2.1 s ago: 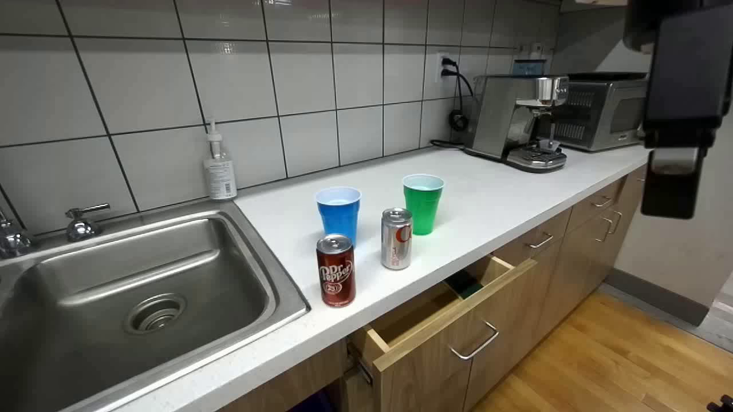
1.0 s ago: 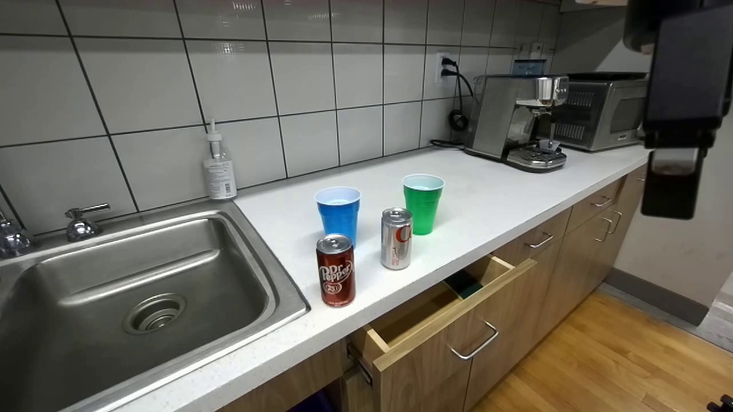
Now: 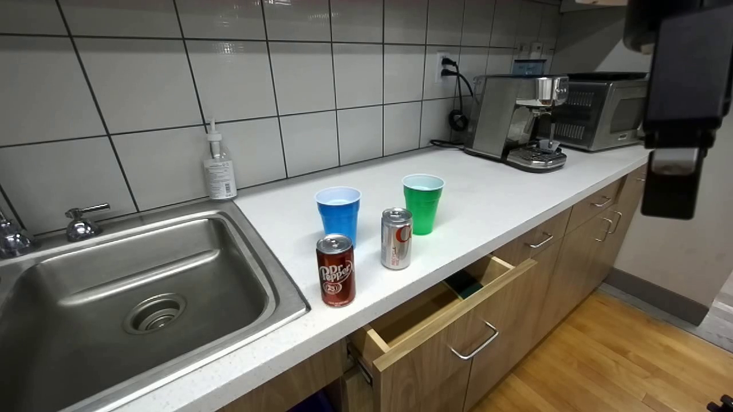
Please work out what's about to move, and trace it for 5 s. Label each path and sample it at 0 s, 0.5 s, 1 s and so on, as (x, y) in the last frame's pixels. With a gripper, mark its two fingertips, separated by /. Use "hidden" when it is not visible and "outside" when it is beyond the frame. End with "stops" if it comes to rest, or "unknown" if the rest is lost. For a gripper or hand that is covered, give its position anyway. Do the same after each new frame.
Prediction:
gripper: (664, 205)/(664, 216) (622, 200)/(605, 209) (561, 209)/(536, 223) (538, 230)/(509, 245) (535, 229)/(506, 244) (524, 246)/(495, 264) (500, 269)/(471, 290) (480, 278)/(452, 301) (468, 281)/(440, 304) (464, 283)/(440, 308) (459, 287)/(433, 311)

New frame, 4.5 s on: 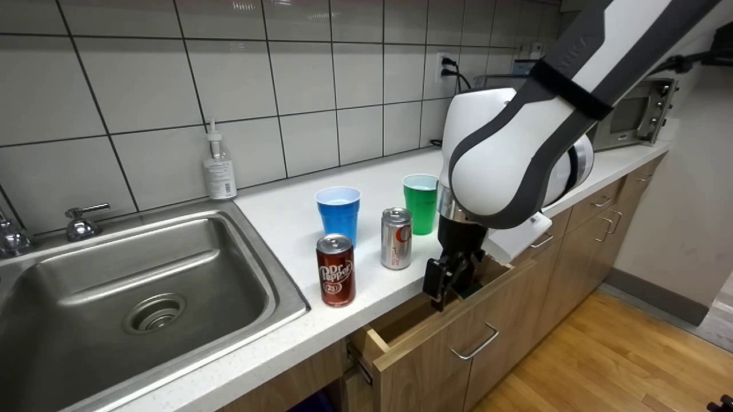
wooden drawer: (436, 317) (436, 317) (436, 317) (436, 317) (437, 317) (439, 319) (450, 327) (466, 339) (479, 347) stops
green and yellow sponge: (460, 283) hidden hidden hidden hidden hidden hidden hidden hidden (504, 312) (504, 312)
gripper: (464, 284)/(440, 308) (459, 288)/(433, 311) (458, 294)/(430, 317) (458, 296)/(430, 318) (459, 298)/(431, 320) (465, 302)/(435, 323) (480, 313)/(448, 334) (504, 330)/(470, 352) (521, 341)/(486, 365) (523, 323)/(487, 346) (514, 286)/(477, 305)

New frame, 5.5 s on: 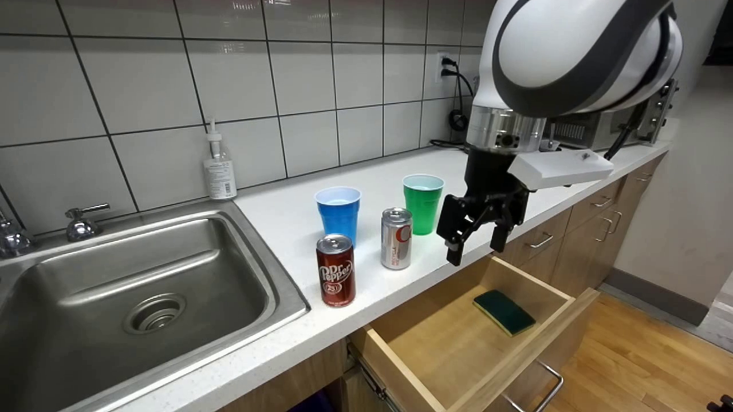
gripper: (493, 249)/(455, 263) (468, 220)/(433, 232) (451, 210)/(419, 221) (451, 209)/(419, 221) (451, 209)/(420, 221) (446, 208)/(414, 220) (432, 214)/(399, 226) (427, 213)/(392, 227) (424, 215)/(388, 229) (421, 218)/(386, 232) (413, 221)/(386, 231)

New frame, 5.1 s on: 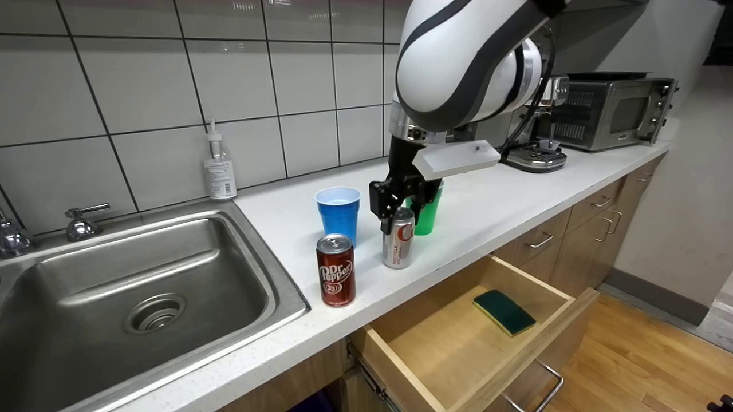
silver Diet Coke can: (399, 238) (404, 229) (410, 220) (434, 231) (459, 245) (469, 263) (474, 282) (468, 294) (462, 295) (461, 302) (471, 313)
gripper: (410, 222)/(387, 232) (409, 222)/(386, 231) (420, 204)/(398, 213) (442, 206)/(419, 215) (470, 224)/(448, 235) (493, 244)/(471, 256) (489, 265)/(467, 276) (480, 279)/(458, 290) (473, 280)/(451, 290) (474, 286)/(452, 297) (482, 296)/(460, 308)

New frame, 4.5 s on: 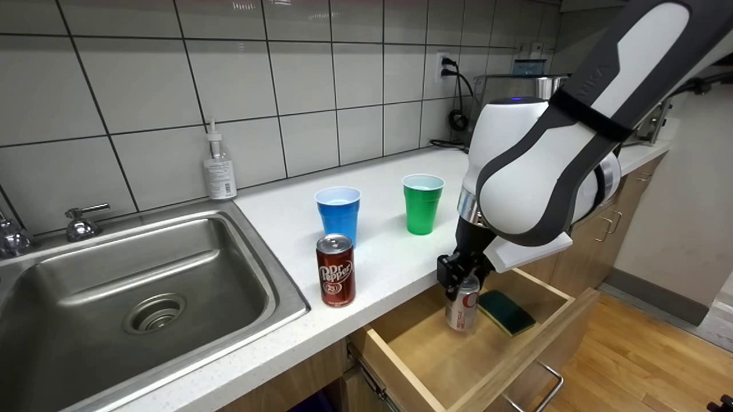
silver Diet Coke can: (462, 302) (472, 314) (480, 320) (485, 321) stops
gripper: (474, 287)/(452, 297) (483, 297)/(461, 309) (492, 305)/(470, 317) (496, 304)/(474, 316) (501, 304)/(471, 320) (501, 289)/(466, 306) (502, 260)/(465, 276) (476, 229)/(438, 244) (444, 210)/(405, 225) (405, 206)/(364, 221) (369, 217)/(326, 234)

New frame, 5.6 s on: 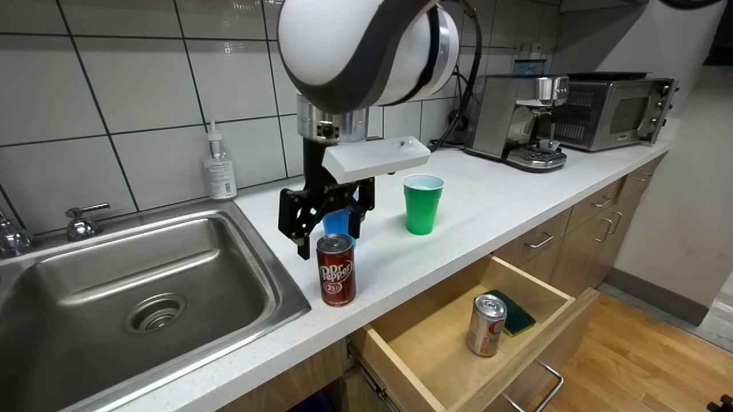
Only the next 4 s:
red Dr Pepper can: (336, 270) (336, 270) (336, 270) (336, 270) (337, 267) (345, 241) (361, 228) (390, 246) (415, 264)
gripper: (351, 235)/(307, 255) (354, 248)/(311, 269) (355, 255)/(313, 277) (349, 262)/(322, 278) (348, 260)/(323, 276) (351, 231)/(325, 245) (374, 220)/(349, 232) (401, 241)/(377, 254) (429, 257)/(405, 272)

